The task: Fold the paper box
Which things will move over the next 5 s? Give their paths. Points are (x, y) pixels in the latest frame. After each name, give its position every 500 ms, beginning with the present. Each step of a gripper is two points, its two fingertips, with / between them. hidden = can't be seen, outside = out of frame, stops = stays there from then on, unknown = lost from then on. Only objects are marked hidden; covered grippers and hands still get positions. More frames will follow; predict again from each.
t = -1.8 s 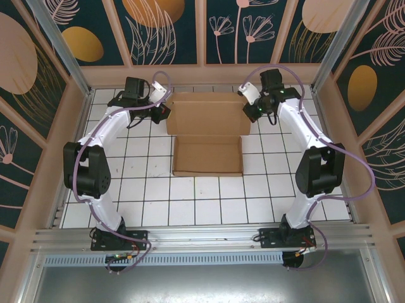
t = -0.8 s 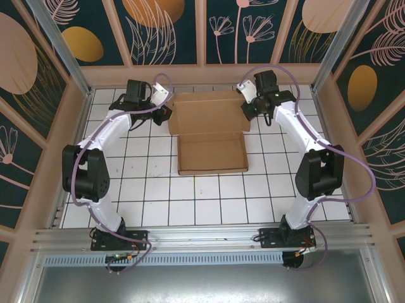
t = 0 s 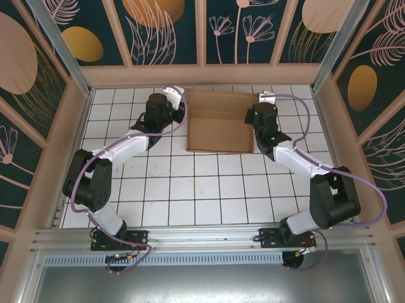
brown cardboard box: (221, 122) (224, 121) (223, 126) (221, 130) (221, 134) (223, 137) (224, 137) stops
robot's left gripper: (185, 101)/(185, 101) (190, 101)/(190, 101) (191, 106)/(191, 106) (192, 109)/(192, 109) (188, 115)/(188, 115) (193, 117)/(193, 117) (194, 117)/(194, 117) (191, 125)/(195, 125) (174, 134)/(194, 137) (184, 107)/(204, 111) (191, 129)/(202, 129)
robot's right gripper: (258, 105)/(258, 105) (259, 107)/(259, 107) (258, 115)/(258, 115) (256, 122)/(256, 122) (250, 129)/(252, 130) (248, 127)/(267, 129) (269, 112)/(287, 118) (252, 113)/(267, 118) (249, 124)/(264, 129) (248, 140)/(262, 145) (249, 138)/(264, 143)

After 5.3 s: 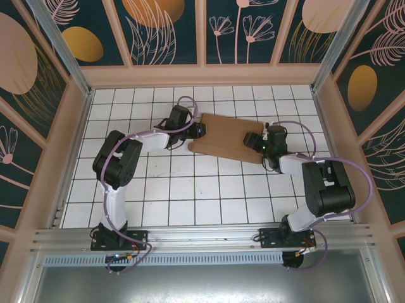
brown cardboard box: (228, 138) (227, 135) (226, 134) (225, 134) (224, 135) (224, 135) (224, 135) (221, 138) (219, 139) (219, 137) (219, 135)
robot's left gripper: (198, 130)/(204, 130) (197, 130)/(204, 129) (195, 130)/(208, 130) (192, 132)/(204, 131) (192, 132)/(204, 131) (190, 128)/(201, 127) (192, 132)/(196, 130) (189, 133)/(190, 132) (187, 132)/(188, 132) stops
robot's right gripper: (248, 137)/(261, 142) (246, 131)/(257, 135) (246, 127)/(261, 133) (253, 132)/(266, 140) (252, 137)/(262, 143) (252, 136)/(261, 142) (252, 136)/(262, 142) (253, 130)/(264, 138) (250, 133)/(258, 143) (245, 136)/(251, 146) (241, 136)/(244, 142)

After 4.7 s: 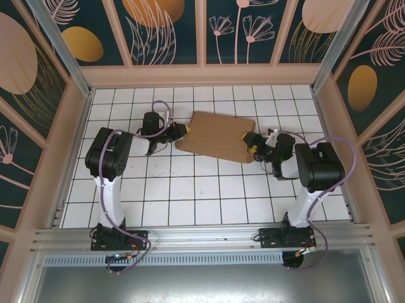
brown cardboard box: (219, 136) (219, 134) (223, 126) (228, 118) (229, 114) (227, 115) (226, 118) (225, 119) (224, 118) (224, 117) (224, 121)
robot's left gripper: (187, 130)/(188, 130) (185, 130)/(189, 129) (175, 128)/(191, 130) (167, 109)/(190, 121) (183, 120)/(195, 137) (185, 117)/(197, 130) (186, 118)/(195, 128) (185, 122)/(192, 130) (185, 125)/(192, 133) (187, 124)/(194, 132) (192, 127)/(197, 135)
robot's right gripper: (242, 137)/(246, 145) (241, 136)/(244, 141) (242, 131)/(245, 136) (251, 120)/(254, 124) (257, 115)/(259, 120) (255, 119)/(255, 124) (255, 121)/(254, 125) (251, 121)/(251, 127) (256, 116)/(257, 123) (275, 113)/(277, 122) (286, 110)/(298, 115)

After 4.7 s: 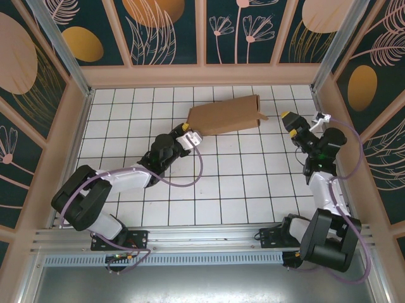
brown cardboard box: (224, 116) (224, 125) (223, 134) (223, 141) (222, 142) (222, 142) (224, 142) (224, 140) stops
robot's left gripper: (189, 126)/(195, 134) (190, 126)/(195, 135) (187, 129)/(191, 137) (188, 135)/(191, 144) (188, 136)/(191, 145) (190, 135)/(192, 143) (192, 130)/(195, 142) (187, 134)/(189, 146) (190, 131)/(192, 146) (189, 127)/(190, 143) (192, 127)/(192, 138)
robot's right gripper: (283, 114)/(287, 123) (283, 107)/(300, 106) (244, 122)/(257, 99) (219, 140)/(222, 116) (219, 148)/(221, 129) (222, 146)/(224, 134) (224, 144)/(226, 135) stops

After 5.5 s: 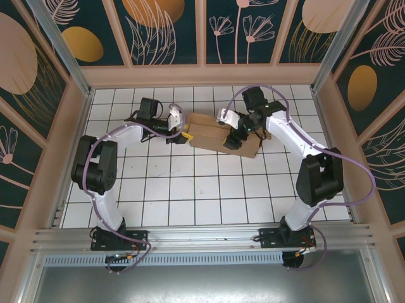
brown cardboard box: (225, 135) (225, 135) (224, 131) (225, 131) (225, 131) (225, 129) (225, 127) (225, 126) (224, 126) (223, 127) (220, 128)
robot's left gripper: (192, 128)/(192, 137) (191, 128)/(193, 137) (190, 127)/(193, 135) (190, 127)/(193, 135) (190, 127)/(193, 135) (190, 127)/(193, 135) (189, 126)/(192, 134) (190, 125)/(193, 133) (190, 124)/(194, 131) (189, 122)/(195, 133) (183, 122)/(194, 135)
robot's right gripper: (224, 143)/(228, 126) (235, 123)/(248, 108) (261, 119)/(273, 112) (266, 122)/(273, 119) (263, 122)/(270, 119) (263, 119)/(263, 119) (261, 114)/(261, 114) (260, 116)/(260, 116) (260, 117)/(260, 117) (258, 116)/(258, 116) (255, 117)/(255, 117)

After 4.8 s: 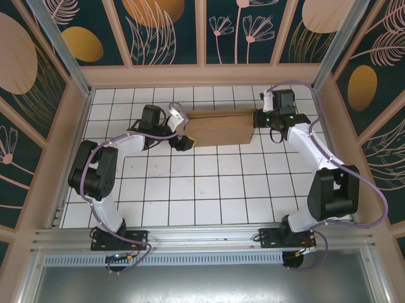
brown cardboard box: (220, 128) (219, 128) (217, 127) (216, 127) (215, 127) (214, 125) stops
robot's left gripper: (186, 127)/(195, 141) (178, 119)/(192, 132) (164, 111)/(182, 118) (169, 109)/(182, 112) (174, 114)/(178, 115) (178, 113)/(178, 113) (180, 110)/(180, 110) (181, 109)/(181, 109) (180, 109)/(180, 109) stops

